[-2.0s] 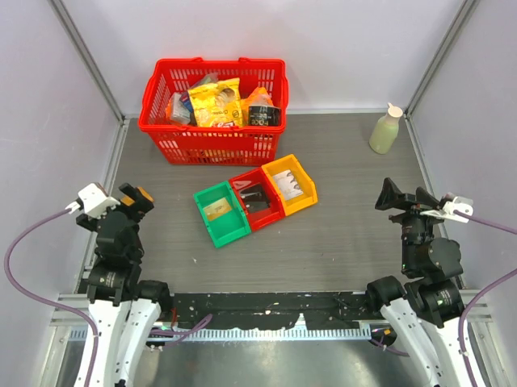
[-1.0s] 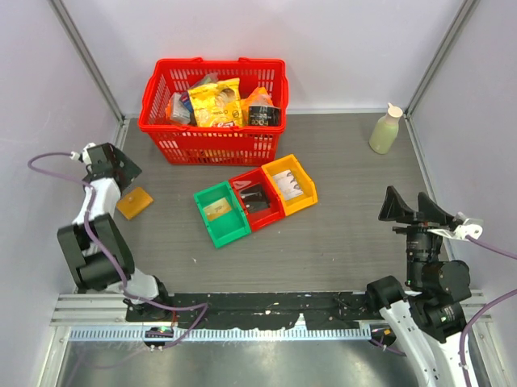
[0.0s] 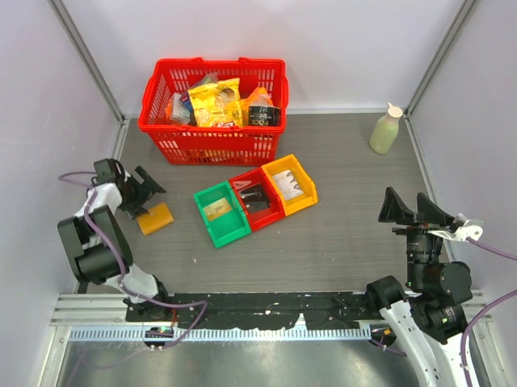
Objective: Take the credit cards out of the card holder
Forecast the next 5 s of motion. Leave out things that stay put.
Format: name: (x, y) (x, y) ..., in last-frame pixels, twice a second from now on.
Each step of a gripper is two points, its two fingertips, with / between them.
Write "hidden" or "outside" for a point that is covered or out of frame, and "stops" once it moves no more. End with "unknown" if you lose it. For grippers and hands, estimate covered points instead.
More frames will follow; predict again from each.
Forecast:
orange card holder: (154, 219) (163, 228) (168, 224) (170, 211) (164, 199) (163, 193) (164, 188) (165, 192) (169, 202) (201, 214) (254, 227)
robot's left gripper: (148, 210)/(164, 191) (139, 232)/(151, 209) (152, 231)/(157, 220) (149, 204)/(149, 204) (142, 216)/(153, 196) (152, 211)/(155, 192) (149, 194)/(154, 184) (151, 190)/(151, 190) (151, 206)/(151, 206) (186, 199)/(186, 199) (248, 216)/(248, 216)
robot's right gripper: (389, 186)/(419, 191) (389, 186)/(418, 191) (389, 186)/(418, 191) (388, 186)/(418, 191) (388, 186)/(418, 191) (388, 186)/(418, 191) (389, 186)/(418, 191) (389, 186)/(418, 191) (350, 183)/(378, 181) (299, 209)/(320, 202) (270, 225)/(292, 216)

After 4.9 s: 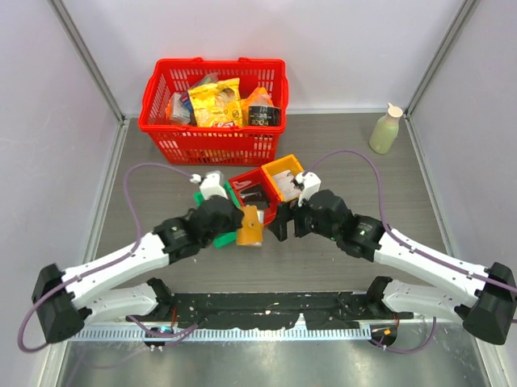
orange card holder: (250, 226) (271, 233) (276, 238) (278, 241) (276, 241) (277, 240) (278, 241) (278, 241) (276, 245) (279, 247) (284, 248)
robot's left gripper: (241, 212)/(241, 212) (264, 221)/(264, 221) (273, 227)/(273, 227) (273, 229)/(273, 229) (272, 230)/(272, 230) (270, 228)/(270, 228) (270, 230)/(270, 230) (270, 230)/(270, 230) (270, 234)/(270, 234) (245, 244)/(268, 235) (270, 232)/(298, 232)
robot's right gripper: (270, 225)/(293, 215) (277, 227)/(288, 224) (278, 234)/(289, 232) (279, 238)/(286, 237) (286, 238)/(286, 238) (309, 241)/(309, 241) (295, 231)/(310, 233) (292, 240)/(302, 242) (292, 241)/(294, 242) (297, 241)/(298, 241) (302, 243)/(303, 243)

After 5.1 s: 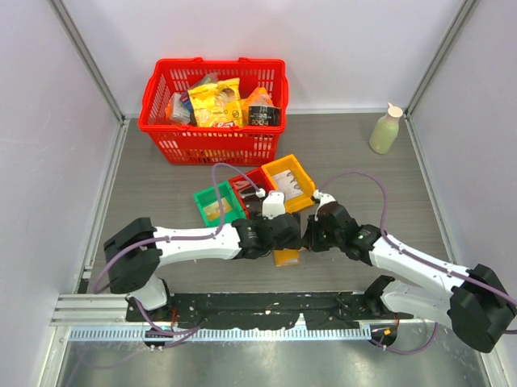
robot's left gripper: (268, 235)/(297, 235) (258, 237)/(284, 233) (266, 240)/(268, 239) (267, 250)/(267, 250) stops
robot's right gripper: (302, 243)/(303, 243) (295, 232)/(295, 232) (302, 233)/(303, 233) (300, 236)/(320, 235) (291, 233)/(307, 231) (289, 246)/(302, 244) (292, 245)/(306, 244) (290, 247)/(302, 246) (292, 245)/(305, 244) (295, 245)/(309, 244) (292, 246)/(303, 245)

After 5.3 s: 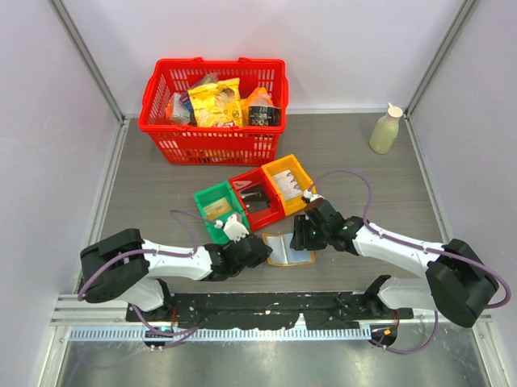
robot's left gripper: (270, 248)/(270, 248) (270, 249)/(270, 249) (270, 249)/(270, 249) (270, 249)/(270, 249) (270, 249)/(270, 249) (270, 249)/(270, 249) (258, 251)/(264, 247) (274, 242)/(276, 241) (273, 251)/(273, 251) stops
robot's right gripper: (292, 246)/(303, 245) (277, 250)/(285, 249) (286, 241)/(300, 239) (292, 247)/(307, 245) (291, 246)/(301, 245) (277, 245)/(285, 244) (279, 244)/(290, 243) (297, 242)/(307, 241) (297, 244)/(306, 243) (294, 246)/(303, 245) (291, 244)/(301, 244)

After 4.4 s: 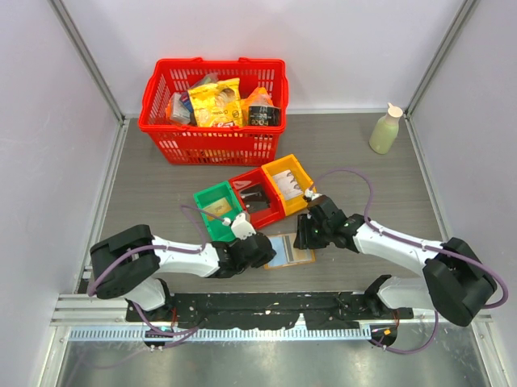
orange card holder: (288, 250) (288, 251) (285, 251) (284, 252) (284, 252) (284, 252) (280, 252) stops
gold credit card: (299, 248) (298, 248) (295, 249) (294, 249) (294, 249) (294, 249) (290, 249) (288, 249) (271, 254) stops
robot's left gripper: (274, 251)/(274, 251) (275, 251)/(275, 251) (276, 251)/(276, 251) (269, 249)/(269, 249) (267, 253)/(267, 253) (271, 252)/(271, 252) (272, 252)/(272, 252) (268, 253)/(268, 253) (248, 247)/(250, 246) (254, 253)/(254, 253) (257, 253)/(257, 253)
robot's right gripper: (295, 246)/(304, 245) (292, 245)/(302, 244) (282, 244)/(288, 244) (290, 240)/(302, 239) (290, 244)/(301, 243) (287, 245)/(298, 244) (281, 244)/(289, 245) (270, 241)/(276, 242) (261, 251)/(267, 250) (271, 250)/(277, 250) (270, 252)/(274, 252)

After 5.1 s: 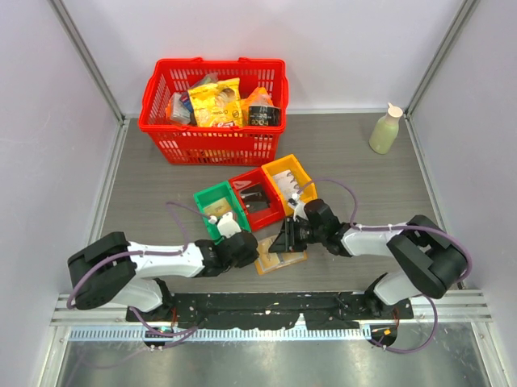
gold credit card: (268, 254) (270, 253) (271, 253) (273, 253) (274, 252) (275, 252) (276, 252) (277, 252) (278, 252) stops
robot's left gripper: (257, 253)/(257, 253) (258, 253)/(258, 253) (260, 252)/(260, 252) (261, 252)/(261, 252) (267, 249)/(267, 249) (264, 252)/(264, 252) (263, 252)/(263, 252) (263, 252)/(263, 252) (269, 249)/(269, 249) stops
robot's right gripper: (269, 251)/(273, 251) (268, 250)/(272, 251) (269, 251)/(272, 252) (275, 249)/(277, 250) (276, 251)/(277, 252) (276, 251)/(277, 251) (278, 249)/(280, 250) (281, 248)/(282, 248) stops

